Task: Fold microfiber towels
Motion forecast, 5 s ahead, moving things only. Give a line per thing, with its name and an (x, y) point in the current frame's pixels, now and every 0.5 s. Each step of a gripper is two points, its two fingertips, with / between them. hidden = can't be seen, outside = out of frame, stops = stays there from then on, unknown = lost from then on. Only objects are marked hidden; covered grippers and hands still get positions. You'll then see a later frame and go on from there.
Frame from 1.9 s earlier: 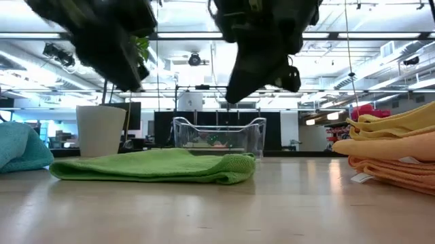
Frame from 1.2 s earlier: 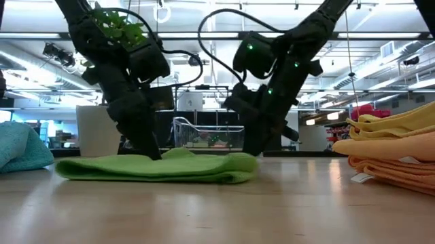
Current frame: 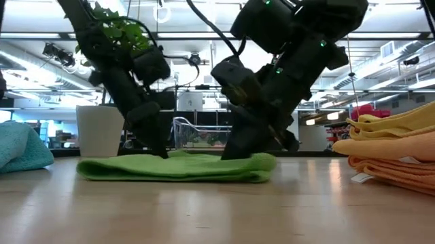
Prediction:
green microfiber towel: (177, 167) (177, 167) (198, 167) (202, 167) (205, 167) (205, 167) (203, 167) (204, 167) (207, 167) (209, 167) (208, 155)
robot's left gripper: (168, 158)/(168, 158) (172, 151)/(172, 151) (172, 160)/(172, 160) (170, 119)/(170, 119) (130, 111)/(113, 110) (138, 169)/(86, 184) (133, 179)/(106, 186) (125, 186)/(123, 186) (126, 186)/(120, 188) (122, 188)/(121, 188) (103, 166)/(102, 165)
robot's right gripper: (224, 167)/(225, 167) (243, 146)/(243, 147) (252, 158)/(252, 158) (249, 107)/(249, 107) (269, 114)/(263, 117) (292, 159)/(273, 154) (288, 173)/(272, 167) (290, 181)/(277, 175) (285, 149)/(263, 144) (296, 189)/(282, 180) (283, 147)/(283, 147)

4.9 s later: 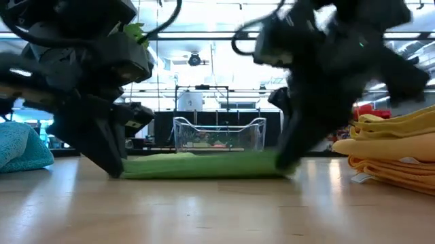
green microfiber towel: (207, 165) (209, 115) (221, 153) (210, 109) (217, 127) (222, 153) (217, 156) (215, 156) (220, 156) (226, 154) (225, 157)
robot's left gripper: (117, 180)/(116, 180) (110, 52)/(109, 51) (166, 132)/(166, 131) (119, 66)/(119, 65) (108, 47)/(107, 45) (153, 136)/(153, 135) (168, 129)/(167, 128) (188, 144)/(188, 144) (186, 165)/(186, 165) (182, 167)/(183, 167) (187, 156)/(187, 156)
robot's right gripper: (283, 169)/(282, 168) (295, 64)/(295, 65) (274, 139)/(274, 139) (281, 67)/(281, 68) (292, 66)/(293, 67) (266, 139)/(266, 140) (267, 150)/(267, 151) (266, 150)/(266, 150) (268, 147)/(268, 147) (278, 161)/(278, 161) (278, 167)/(279, 167)

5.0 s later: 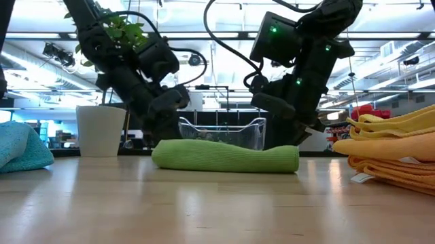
robot's left gripper: (187, 156)/(187, 156) (184, 161)/(184, 161) (184, 161)/(184, 161) (187, 126)/(190, 121) (175, 154)/(177, 148) (191, 120)/(192, 114) (179, 158)/(179, 157) (187, 142)/(187, 141) (176, 160)/(176, 159) (174, 167)/(174, 166) (183, 123)/(183, 122)
robot's right gripper: (278, 167)/(279, 167) (274, 153)/(278, 154) (253, 129)/(256, 131) (258, 167)/(258, 167) (258, 167)/(258, 167) (256, 161)/(257, 161) (267, 127)/(268, 127) (276, 151)/(277, 151) (238, 123)/(238, 124) (235, 164)/(235, 164) (246, 128)/(246, 128)

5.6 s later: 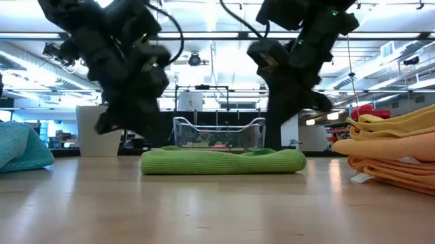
green microfiber towel: (223, 161) (223, 161) (222, 161) (232, 149) (307, 84) (390, 75) (411, 89) (408, 93) (407, 96) (405, 102) (404, 105)
robot's left gripper: (158, 141)/(165, 133) (140, 168)/(166, 151) (148, 176)/(167, 166) (174, 164)/(175, 164) (243, 62)/(243, 61) (382, 26)/(383, 24) (379, 84)/(381, 82) (370, 92)/(379, 83) (352, 51)/(360, 38) (357, 113)/(358, 112) (176, 69)/(176, 67)
robot's right gripper: (266, 125)/(271, 128) (262, 146)/(280, 160) (249, 164)/(266, 175) (252, 156)/(253, 156) (298, 76)/(298, 76) outside outside outside outside outside outside

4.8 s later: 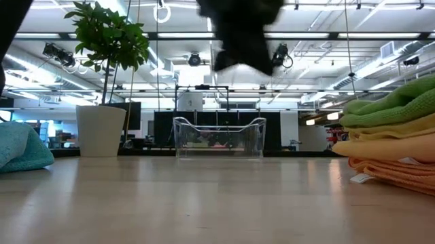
blue microfiber towel: (16, 148) (16, 148) (17, 148) (19, 149) (22, 150) (111, 113) (201, 75) (192, 118) (125, 154) (116, 157) (116, 157)
robot's left gripper: (281, 77)/(283, 74) (23, 68)/outside outside (68, 18)/(66, 16) (38, 88)/(16, 72) outside outside (151, 16)/(151, 15) (7, 126)/outside (89, 97)/(85, 70) (101, 107)/(93, 87)
robot's right gripper: outside (339, 17)/(340, 20) (267, 34)/(273, 50) (262, 61)/(267, 71) (269, 74)/(272, 82) (273, 73)/(277, 82) (276, 63)/(279, 73) (280, 48)/(283, 58) (261, 109)/(269, 118) (238, 153)/(248, 158) (228, 150)/(230, 151)

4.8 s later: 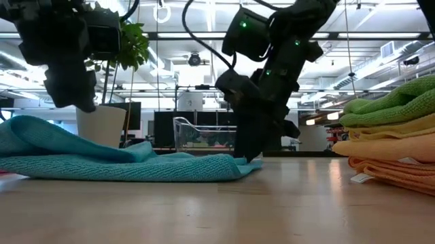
blue microfiber towel: (116, 157) (116, 158) (118, 158) (178, 139) (269, 120) (278, 133) stops
robot's left gripper: (91, 112)/(86, 91) (124, 135)/(109, 125) (132, 162)/(119, 165) (130, 48)/(129, 48) (151, 24)/(151, 21) (203, 118)/(205, 123) (236, 144)/(233, 157) (228, 150)/(226, 158) (227, 128)/(227, 129) (221, 136)/(224, 137) (223, 148)/(236, 153)
robot's right gripper: (237, 158)/(245, 162) (228, 144)/(229, 144) (234, 147)/(234, 147) (241, 77)/(241, 77) (247, 15)/(247, 15) (248, 70)/(248, 70) (262, 67)/(262, 67) (265, 65)/(265, 65) stops

